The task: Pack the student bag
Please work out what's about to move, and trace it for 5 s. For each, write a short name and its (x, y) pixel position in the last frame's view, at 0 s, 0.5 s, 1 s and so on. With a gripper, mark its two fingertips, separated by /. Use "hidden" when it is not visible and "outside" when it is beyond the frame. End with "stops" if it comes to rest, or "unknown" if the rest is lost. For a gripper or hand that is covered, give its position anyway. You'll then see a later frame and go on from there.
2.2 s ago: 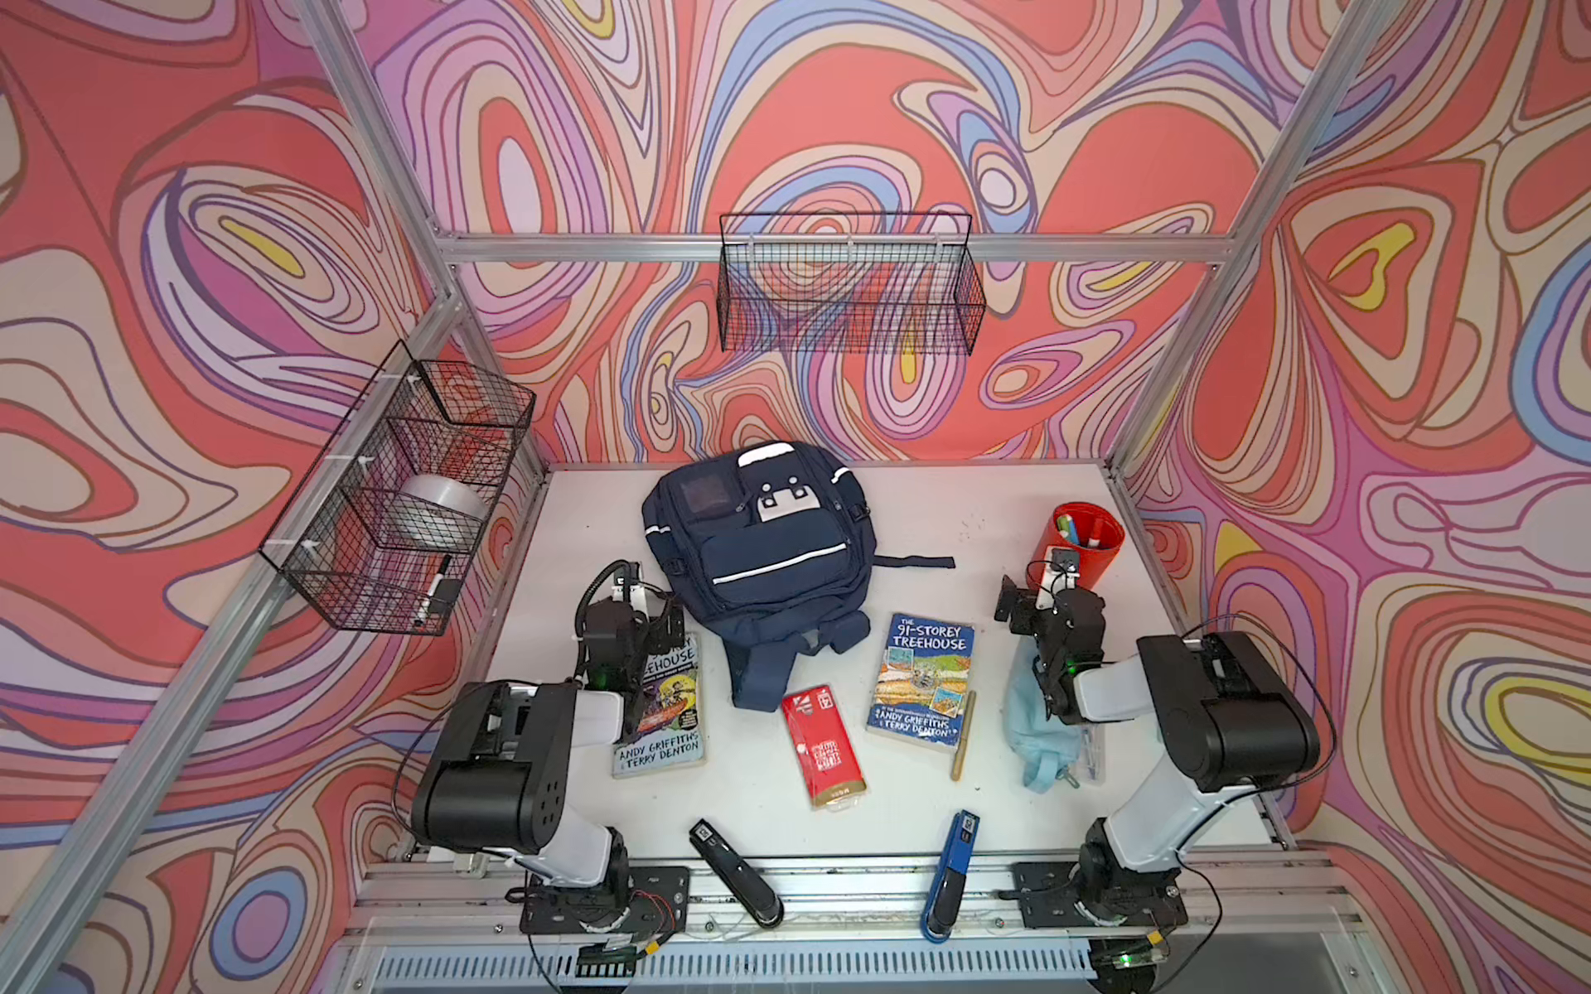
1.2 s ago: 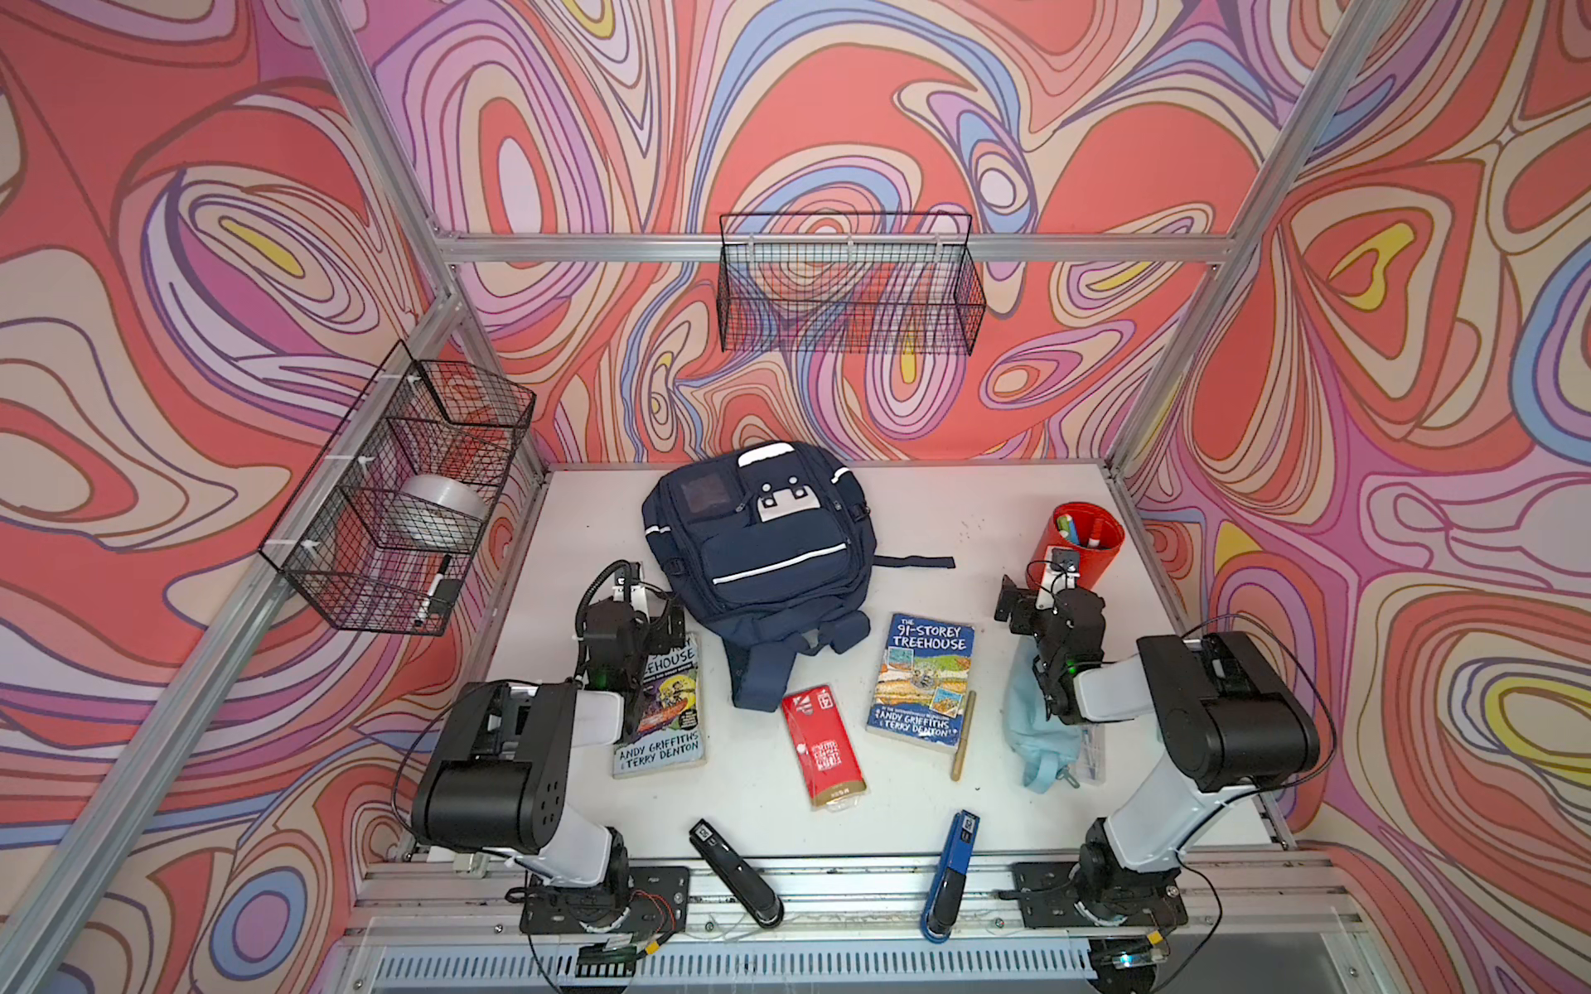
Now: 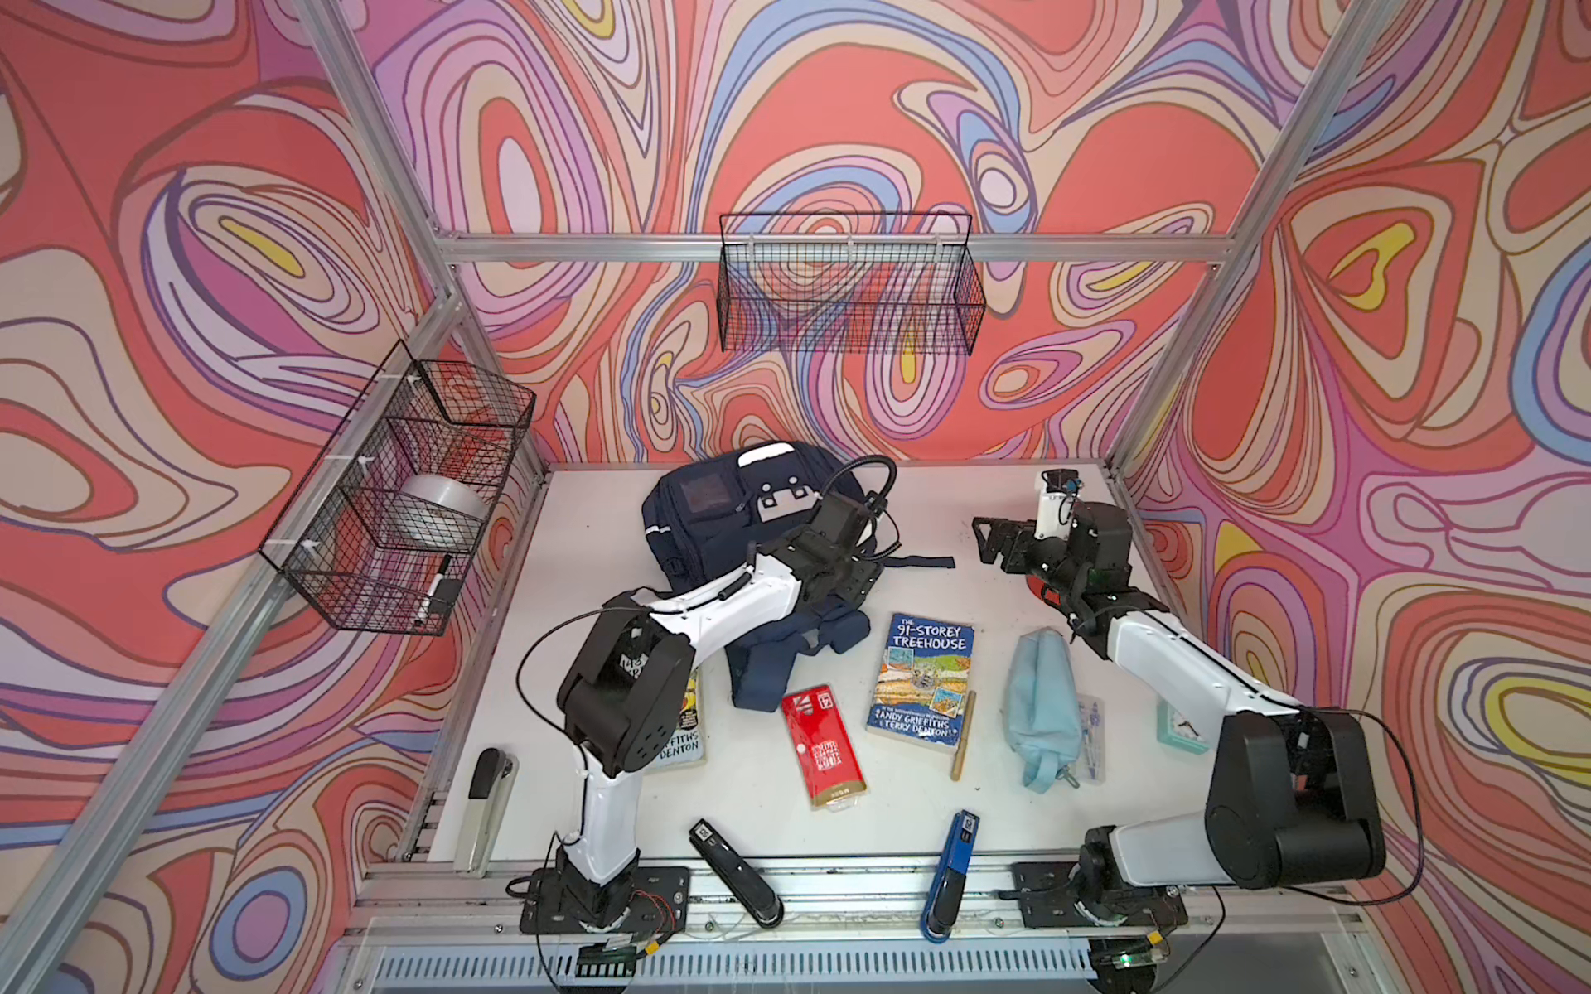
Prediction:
left gripper: (878, 554)/(863, 589) (890, 569)/(873, 596) (878, 581)/(863, 604) (815, 542)/(805, 554) stops
right gripper: (974, 534)/(987, 519) (964, 544)/(972, 527) (964, 544)/(970, 527) (915, 552)/(907, 527) (860, 544)/(863, 527) (852, 534)/(860, 517) (851, 532)/(858, 517) (853, 532)/(859, 518) (857, 530)/(862, 519) (858, 541)/(869, 525) (858, 549)/(868, 534)

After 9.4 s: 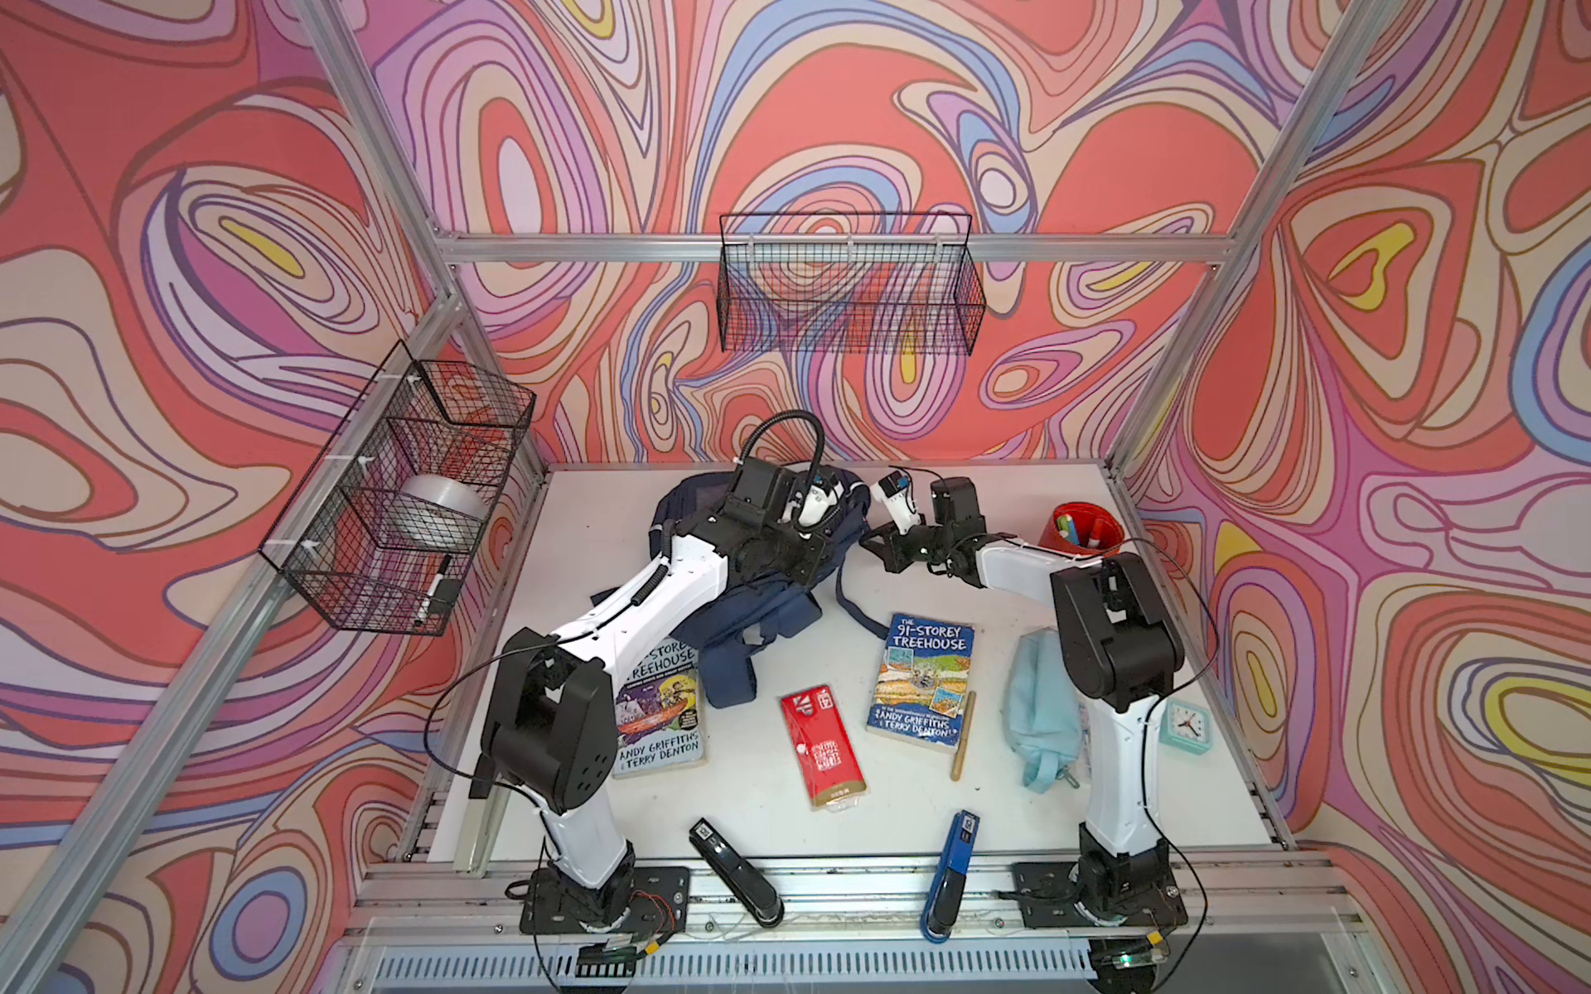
left gripper: (820, 552)/(810, 564) (822, 552)/(812, 564) (824, 552)/(814, 564) (826, 552)/(816, 564) (828, 552)/(818, 564) (841, 556)/(832, 568) (848, 555)/(838, 567) (850, 550)/(840, 563) (878, 511)/(870, 524) (884, 520)/(875, 533) (880, 535)/(870, 547)
right gripper: (858, 542)/(863, 534) (861, 539)/(866, 531) (863, 536)/(868, 529) (865, 536)/(870, 528) (865, 539)/(870, 529) (871, 549)/(876, 539) (872, 556)/(877, 546) (870, 567)/(875, 557) (874, 577)/(879, 567) stops

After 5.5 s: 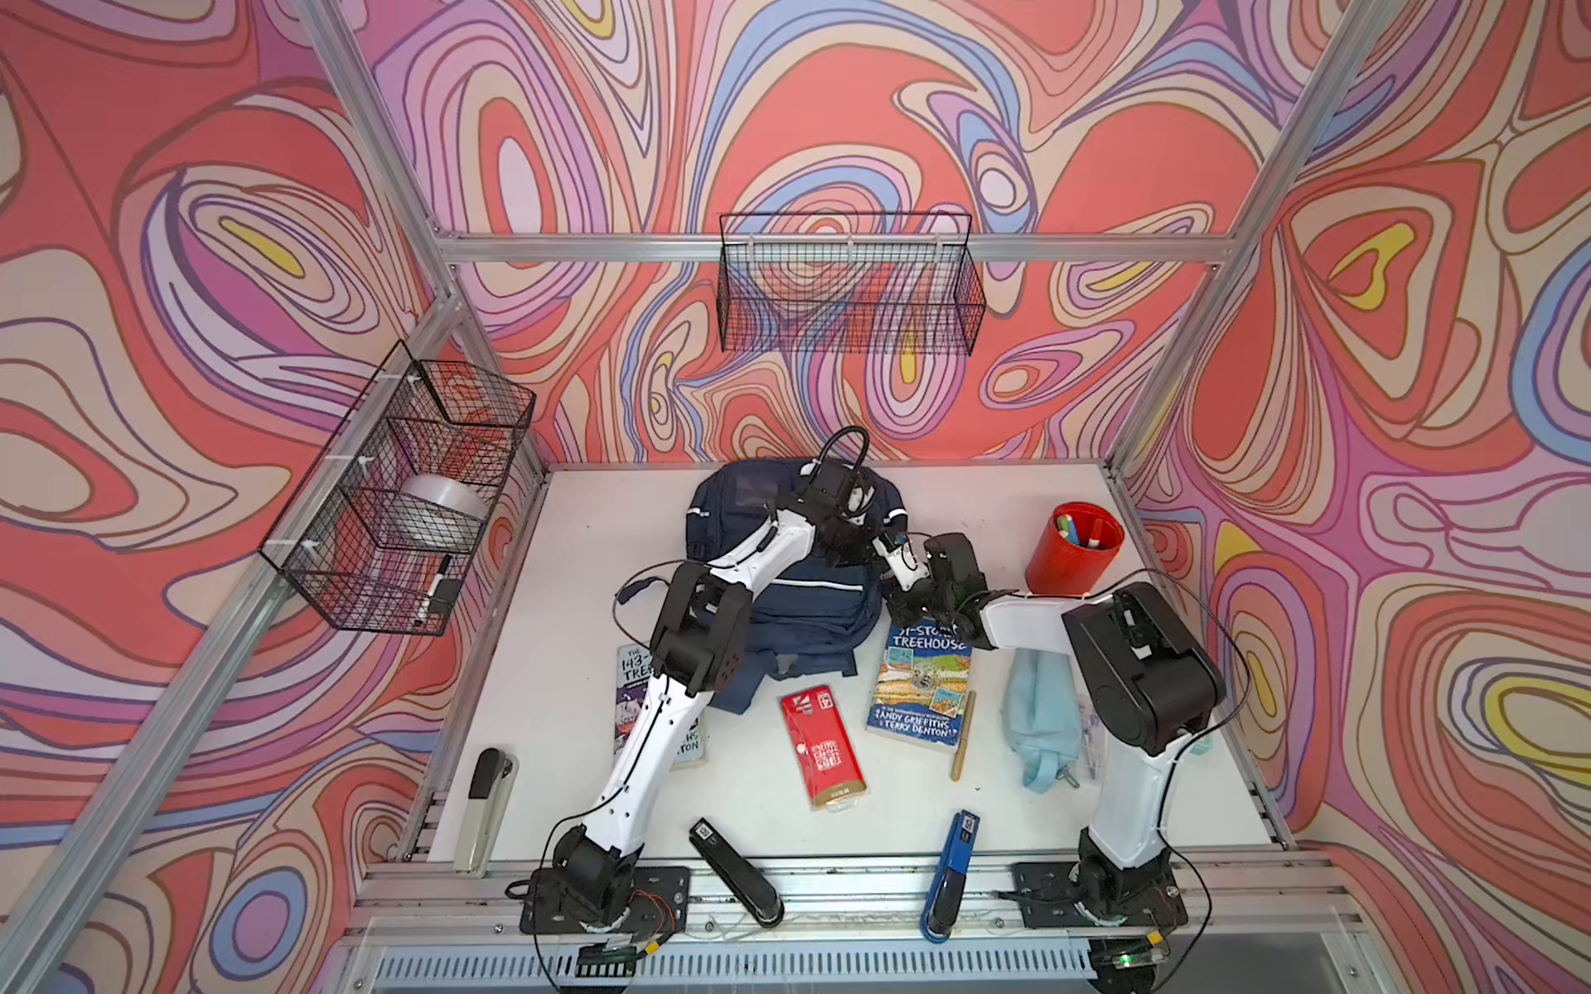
left gripper: (873, 537)/(863, 549) (860, 530)/(850, 543) (855, 522)/(844, 535) (839, 536)/(828, 549) (823, 549)/(811, 564) (829, 571)/(815, 587) (841, 594)/(824, 614) (844, 602)/(826, 622) (847, 608)/(828, 628) (837, 586)/(821, 603) (827, 570)/(813, 583)

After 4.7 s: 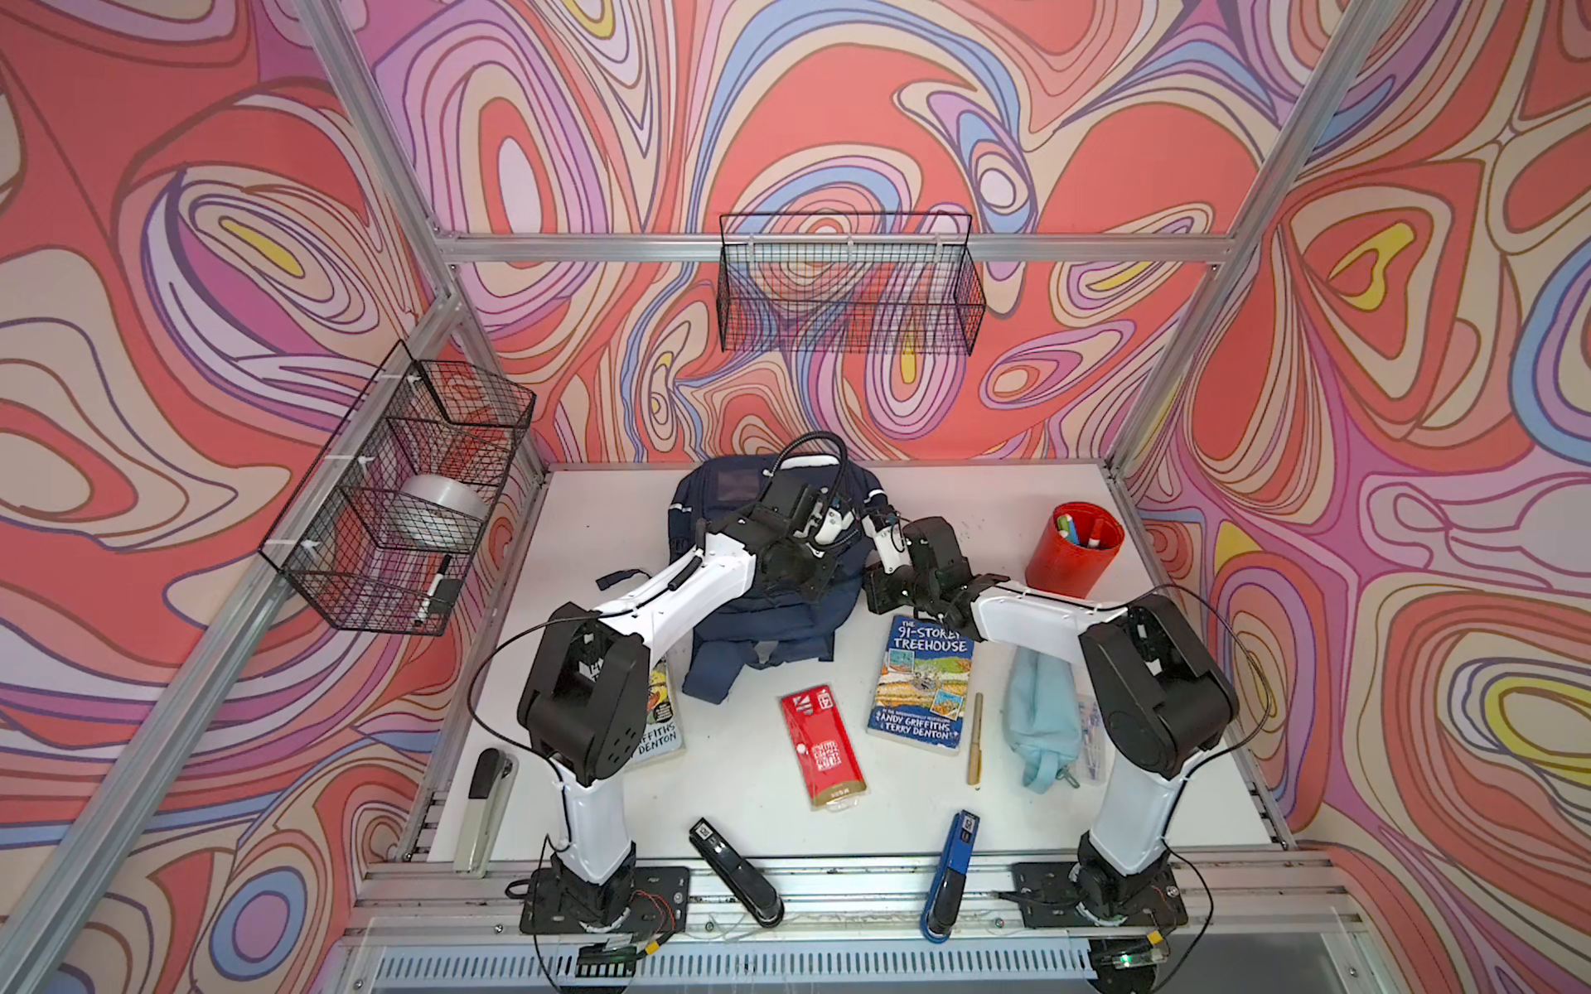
left gripper: (833, 574)/(818, 589) (823, 567)/(810, 579) (816, 578)/(801, 594) (810, 592)/(791, 611) (803, 589)/(788, 605) (811, 576)/(801, 589) (817, 568)/(809, 580) (815, 557)/(807, 570) (811, 549)/(805, 560) stops
right gripper: (863, 589)/(868, 579) (845, 594)/(850, 584) (845, 594)/(850, 584) (845, 594)/(850, 584) (850, 589)/(855, 580) (856, 591)/(861, 581) (851, 592)/(856, 582) (842, 588)/(847, 578) (838, 581)/(843, 572) stops

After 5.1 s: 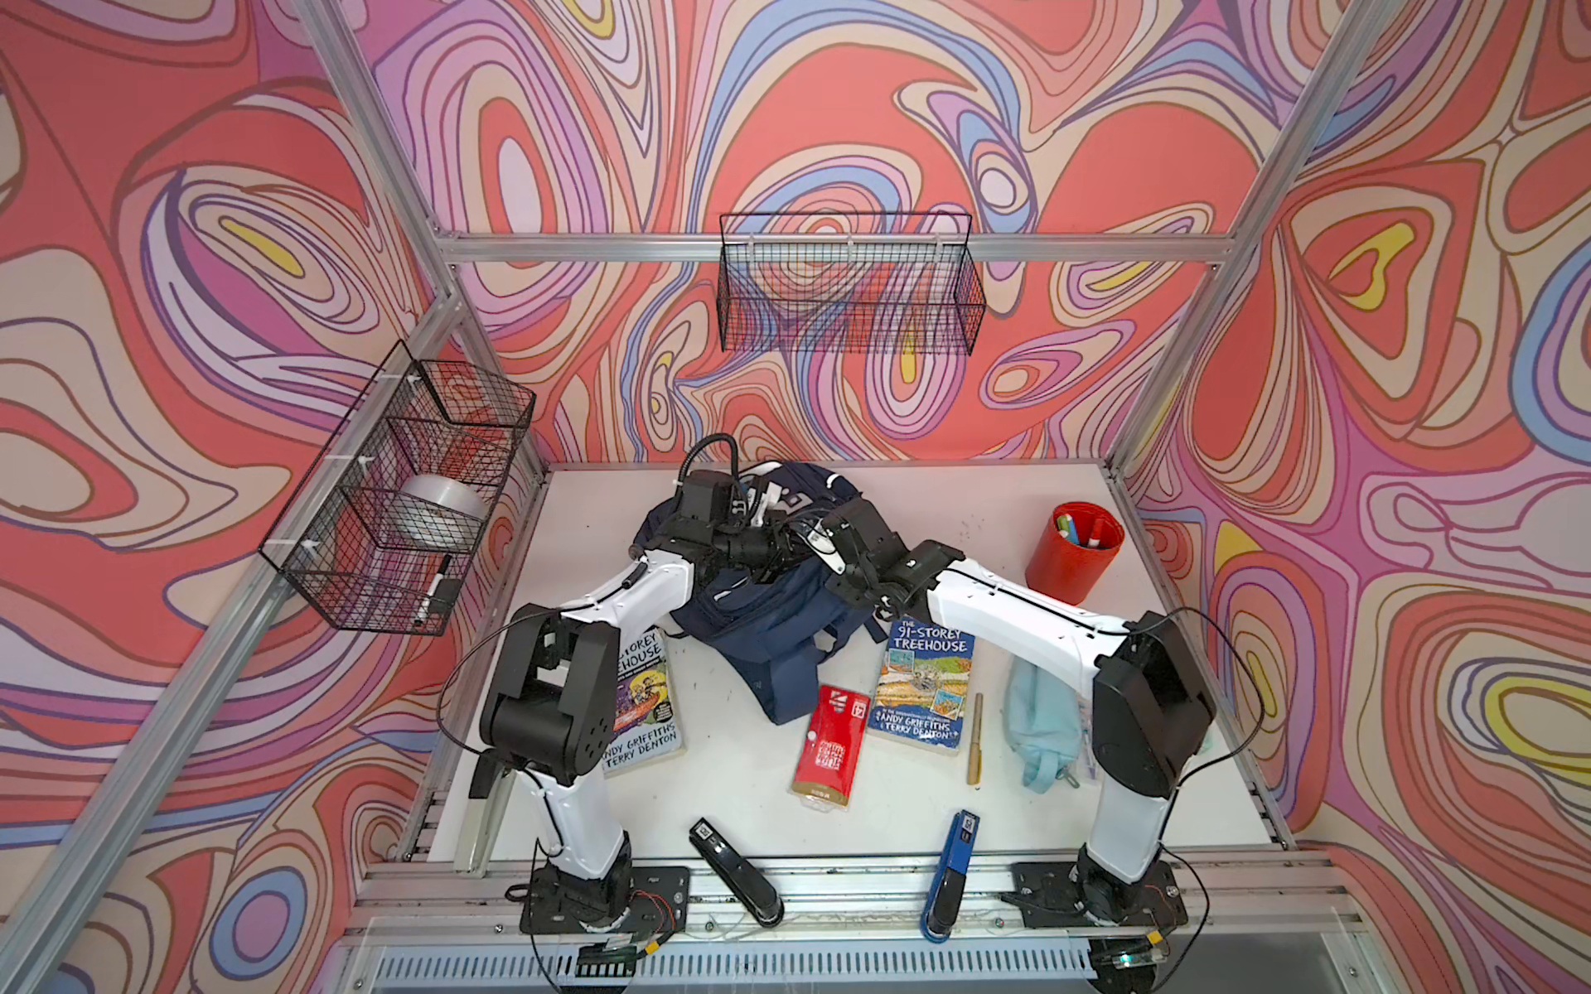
left gripper: (803, 544)/(798, 554) (804, 549)/(800, 559) (808, 552)/(803, 562) (815, 552)/(810, 562) (819, 554)/(813, 564) (822, 556)/(815, 566) (827, 557)/(820, 567) stops
right gripper: (825, 584)/(830, 574) (833, 587)/(838, 576) (854, 598)/(858, 575) (878, 567)/(873, 547) (865, 568)/(865, 548) (853, 569)/(857, 549) (850, 572)/(855, 554) (850, 576)/(855, 561) (850, 581)/(855, 568) (855, 586)/(858, 573) (860, 592)/(861, 577)

